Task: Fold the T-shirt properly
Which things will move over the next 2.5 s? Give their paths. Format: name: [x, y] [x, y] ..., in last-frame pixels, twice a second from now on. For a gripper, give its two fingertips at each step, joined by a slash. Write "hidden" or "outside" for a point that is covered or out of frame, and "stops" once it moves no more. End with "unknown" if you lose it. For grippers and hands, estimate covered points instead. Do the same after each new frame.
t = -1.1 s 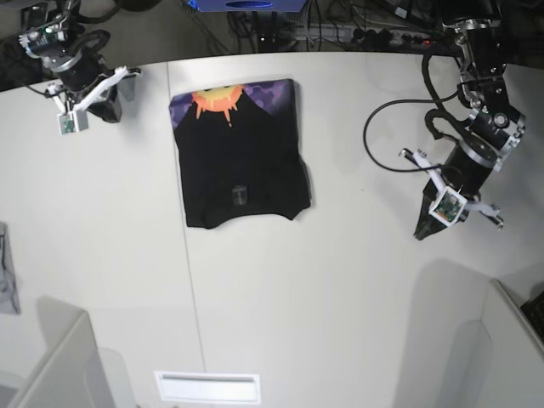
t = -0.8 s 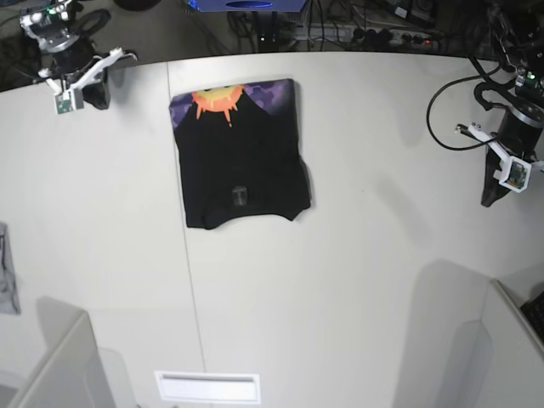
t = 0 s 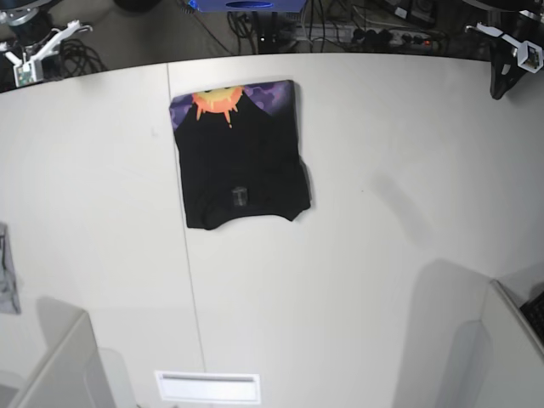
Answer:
robot's left gripper: [496, 98]/[496, 98] [448, 36]/[448, 36] [407, 1]/[407, 1] outside [355, 2]/[355, 2] [349, 26]/[349, 26]
robot's right gripper: [57, 84]/[56, 84] [86, 30]/[86, 30] outside outside [189, 5]/[188, 6] [182, 20]/[181, 20]

